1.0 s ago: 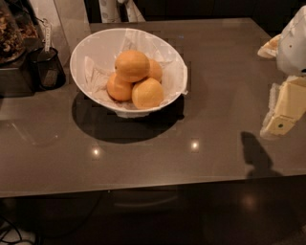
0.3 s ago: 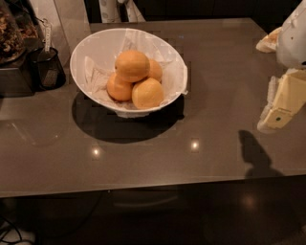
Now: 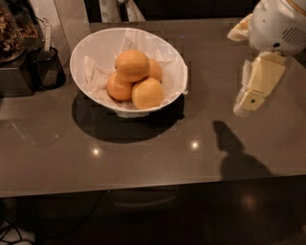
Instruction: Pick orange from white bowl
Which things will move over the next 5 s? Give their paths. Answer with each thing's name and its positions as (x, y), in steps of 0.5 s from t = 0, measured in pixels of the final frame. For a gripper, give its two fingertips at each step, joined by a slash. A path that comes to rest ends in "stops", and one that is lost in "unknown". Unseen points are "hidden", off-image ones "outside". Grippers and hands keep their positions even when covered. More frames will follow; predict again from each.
robot gripper: (240, 112)/(229, 36) (193, 94)/(179, 26) (176, 88)/(163, 22) (168, 81)/(155, 19) (155, 76)/(142, 22) (147, 78)/(135, 30) (145, 85)/(135, 43) (139, 86)/(131, 48) (132, 88)/(128, 53) (131, 86)/(127, 56) (131, 85)/(127, 56)

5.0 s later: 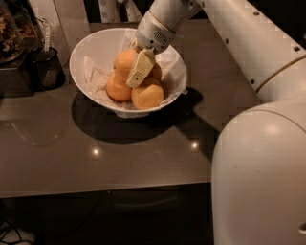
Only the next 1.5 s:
orange: (130, 66) (131, 55) (135, 53) (138, 56)
robot gripper: (131, 85)/(127, 56) (131, 76)/(127, 42) (132, 80)/(131, 37) (132, 87)/(133, 36)

